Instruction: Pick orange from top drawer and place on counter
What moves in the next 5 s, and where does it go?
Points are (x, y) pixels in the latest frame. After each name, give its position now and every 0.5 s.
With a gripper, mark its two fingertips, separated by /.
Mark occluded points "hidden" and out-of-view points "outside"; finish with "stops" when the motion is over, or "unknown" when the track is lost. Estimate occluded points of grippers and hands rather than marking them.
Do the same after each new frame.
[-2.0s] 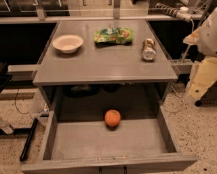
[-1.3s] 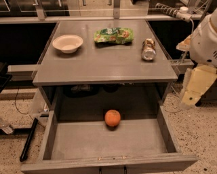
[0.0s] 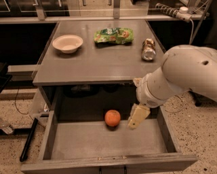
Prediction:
orange: (113, 118) (113, 118) (113, 118) (113, 118) (113, 118) (113, 118) (113, 118) (112, 119) (111, 124) stops
robot gripper: (130, 128)/(134, 80) (128, 127)/(133, 79) (126, 128)/(131, 83) (123, 128)/(128, 87) (122, 133)/(125, 93) (120, 139)/(118, 100) (118, 143)/(114, 105) (115, 138)/(113, 109) (112, 133)/(112, 115) stops

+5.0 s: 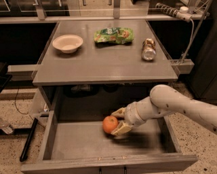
orange: (111, 125) (112, 119) (113, 112) (113, 89) (112, 66) (113, 51) (119, 46) (119, 49) (120, 53) (119, 56) (118, 57)
robot gripper: (112, 134)/(112, 115) (113, 129)/(113, 108) (114, 124)/(114, 101) (114, 101)/(115, 76) (113, 77)/(114, 54) (114, 62)/(114, 40) (119, 55)/(120, 36) (119, 58)/(121, 39) (119, 62)/(121, 45) (117, 65)/(120, 48) (116, 66)/(120, 49)

